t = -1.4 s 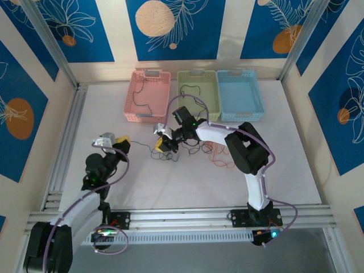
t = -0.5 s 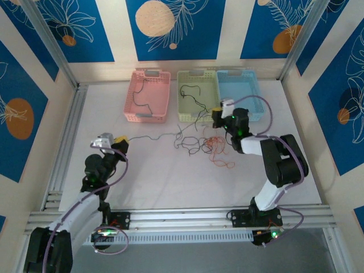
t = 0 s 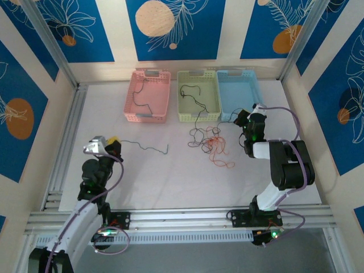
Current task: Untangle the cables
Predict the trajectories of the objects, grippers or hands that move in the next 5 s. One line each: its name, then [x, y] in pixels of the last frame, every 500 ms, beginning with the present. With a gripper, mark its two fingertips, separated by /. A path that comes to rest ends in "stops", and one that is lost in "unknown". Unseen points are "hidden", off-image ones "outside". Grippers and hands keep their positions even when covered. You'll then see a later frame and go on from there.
dark green cable: [144, 147] [141, 122] [138, 96] [140, 84] [146, 91] stops
black cable: [212, 126] [211, 126] [211, 125] [210, 125] [209, 124] [201, 125] [189, 127] [188, 128] [187, 130] [159, 136] [131, 141]
robot's left gripper: [116, 137]/[116, 137] [117, 137]/[117, 137] [101, 90]/[101, 90] [126, 62]/[127, 62] [140, 82]/[156, 87] [146, 109]/[159, 115] [166, 126]/[177, 136] [178, 118]/[186, 127] [181, 123]/[181, 123] [139, 109]/[139, 109] [120, 119]/[120, 119]
robot's right gripper: [244, 110]/[244, 110] [243, 112]/[243, 112] [237, 109]/[237, 109] [235, 108]/[235, 108] [233, 107]/[233, 107] [215, 104]/[215, 104] [182, 117]/[183, 117] [180, 121]/[180, 121] [181, 122]/[182, 118] [192, 111]/[197, 108] [182, 115]/[187, 111]

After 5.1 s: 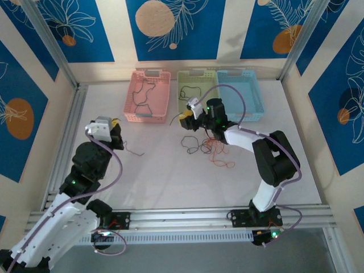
black cable: [126, 142] [147, 111] [167, 81] [188, 85] [197, 96] stops
robot's left gripper: [116, 120]/[116, 120] [132, 102]/[133, 102] [165, 43]/[165, 43] [195, 54]/[196, 54] [191, 77]/[203, 83] [155, 116]/[168, 122] [142, 133]/[156, 139] stops
robot's right gripper: [180, 118]/[184, 113] [193, 113]/[198, 110] [216, 108]/[222, 108] [216, 107]/[222, 107] [217, 106]/[222, 107] [216, 107]/[221, 107] [213, 106]/[218, 106] [192, 111]/[198, 110] [184, 144]/[190, 142] [185, 149]/[189, 148] [173, 131]/[173, 131]

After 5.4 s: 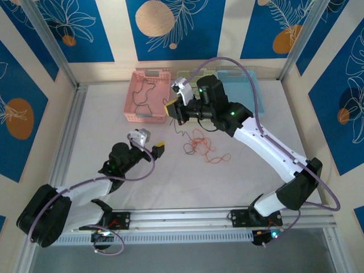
black cable: [180, 131] [177, 133] [179, 134] [162, 140] [157, 142] [153, 145] [145, 142] [136, 137] [114, 141] [102, 138] [127, 112]
orange cable: [212, 154] [208, 154] [208, 154] [193, 157] [184, 161] [176, 166] [192, 156] [216, 142] [219, 142] stops
orange cable: [200, 143] [197, 143] [197, 143] [176, 152] [169, 154] [161, 156] [181, 146] [206, 134] [212, 135] [216, 136] [216, 136]
robot's left gripper: [150, 132]/[164, 141] [167, 126]/[178, 136] [178, 123]/[178, 124] [160, 118]/[161, 118] [152, 124]/[153, 125] [149, 125]/[149, 125] [125, 124]/[125, 124] [94, 130]/[95, 130] [92, 129]/[92, 129] [68, 122]/[68, 122] [122, 85]/[122, 85]
robot's right gripper: [165, 108]/[165, 107] [163, 111]/[164, 111] [170, 109]/[170, 109] [189, 108]/[196, 107] [174, 146]/[179, 143] [164, 160]/[169, 157] [193, 137]/[193, 137] [222, 130]/[222, 130] [230, 134]/[230, 134] stops

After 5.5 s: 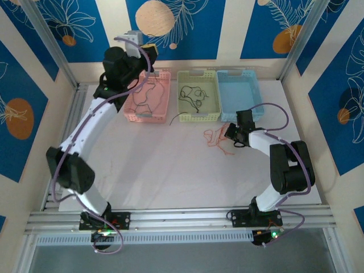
black cable: [152, 85] [184, 71] [184, 85] [188, 85] [197, 86] [200, 93] [200, 99] [199, 102] stops
orange cable: [222, 142] [222, 142] [222, 142] [222, 142] [222, 142] [222, 142] [221, 142] [218, 142] [178, 148] [166, 151] [165, 151]
orange cable: [215, 136] [215, 136] [215, 136] [215, 136] [215, 136] [215, 136] [214, 136] [212, 135] [171, 138] [159, 141] [157, 143]
robot's left gripper: [154, 46]/[155, 46] [173, 36]/[174, 36] [193, 62]/[194, 62] [194, 46]/[195, 47] [196, 37]/[196, 38] [199, 64]/[199, 64] [191, 76]/[203, 83] [176, 84]/[188, 92] [154, 134]/[166, 138] [148, 140]/[161, 142] [141, 137]/[153, 136]
robot's right gripper: [231, 133]/[231, 133] [231, 133]/[231, 133] [230, 133]/[231, 133] [230, 133]/[230, 133] [230, 133]/[230, 133] [230, 133]/[230, 133] [230, 132]/[230, 133] [226, 131]/[227, 131] [174, 131]/[175, 131] [184, 134]/[188, 134] [169, 157]/[173, 152]

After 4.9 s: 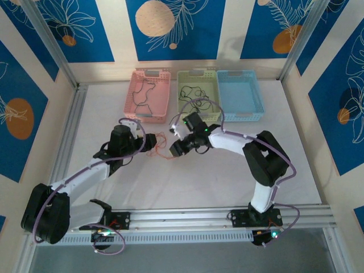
orange cable: [165, 151] [164, 151] [164, 151] [176, 142] [188, 133] [191, 131] [192, 131] [196, 131] [214, 133] [229, 136] [239, 138]
orange cable: [157, 143] [156, 143] [156, 143] [165, 142] [175, 140] [177, 139] [179, 139] [172, 138] [155, 133] [185, 137] [203, 140]
robot's left gripper: [142, 137]/[154, 136] [141, 138]/[151, 137] [140, 137]/[151, 136] [139, 138]/[151, 137] [148, 137]/[158, 136] [164, 138]/[175, 139] [168, 140]/[174, 142] [145, 131]/[145, 131] [99, 128]/[99, 128] [78, 133]/[78, 133] [136, 128]/[142, 127]
robot's right gripper: [171, 152]/[175, 148] [171, 160]/[173, 152] [174, 158]/[174, 158] [198, 129]/[198, 129] [199, 128]/[199, 128] [200, 127]/[200, 127] [200, 128]/[201, 127] [219, 126]/[219, 126] [250, 131]/[250, 131] [259, 139]/[260, 140] [255, 137]/[255, 138]

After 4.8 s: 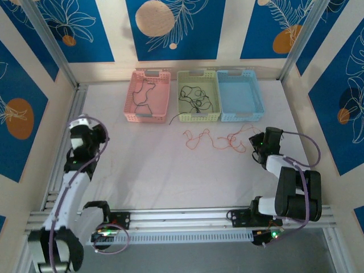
orange cable: [239, 138] [239, 138] [239, 138] [239, 138] [225, 132] [242, 131] [237, 136] [239, 129] [238, 119] [241, 86] [235, 88]
orange cable: [203, 140] [203, 140] [203, 140] [203, 140] [184, 129] [112, 130] [123, 121] [141, 148] [144, 151] stops
robot's left gripper: [99, 126]/[100, 126] [181, 131]/[191, 136] [193, 138]/[202, 144] [196, 138]/[199, 141] [168, 130]/[168, 130] [92, 115]/[92, 115] [112, 120]/[112, 120] [141, 134]/[141, 134] [143, 136]/[144, 136] stops
robot's right gripper: [256, 138]/[256, 138] [255, 137]/[255, 138] [254, 137]/[254, 137] [253, 137]/[254, 138] [254, 137]/[254, 138] [257, 138]/[258, 138] [251, 127]/[251, 127] [249, 102]/[249, 103] [249, 93]/[249, 93] [260, 52]/[260, 52] [241, 67]/[248, 71]

